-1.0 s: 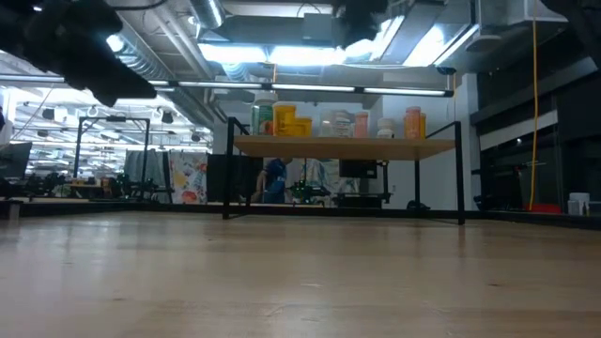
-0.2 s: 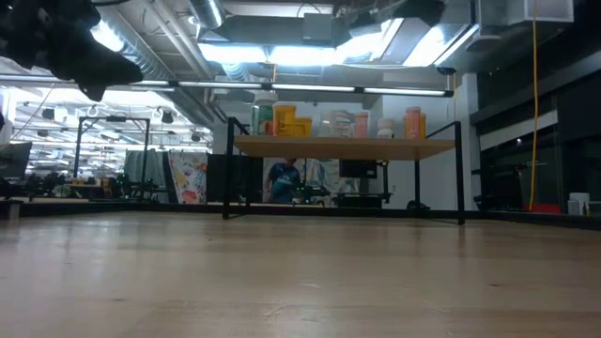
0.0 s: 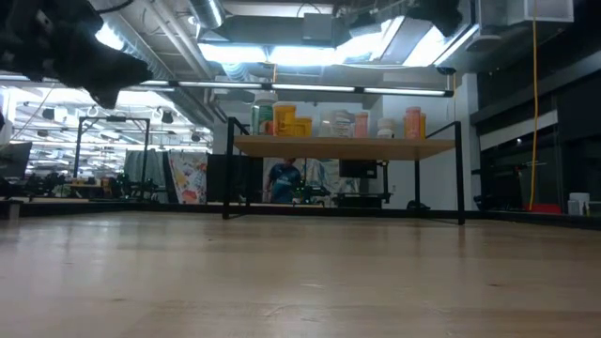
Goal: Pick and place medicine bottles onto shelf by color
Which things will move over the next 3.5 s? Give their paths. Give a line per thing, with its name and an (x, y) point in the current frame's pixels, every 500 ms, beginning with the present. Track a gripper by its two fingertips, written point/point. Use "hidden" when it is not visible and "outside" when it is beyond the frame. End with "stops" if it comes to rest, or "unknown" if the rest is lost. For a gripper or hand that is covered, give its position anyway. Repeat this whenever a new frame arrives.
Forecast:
robot's right gripper: outside/(406, 14) outside/(437, 13) (481, 39)/(447, 80) (495, 40)/(457, 79) outside/(494, 9) (558, 22)/(493, 56) stops

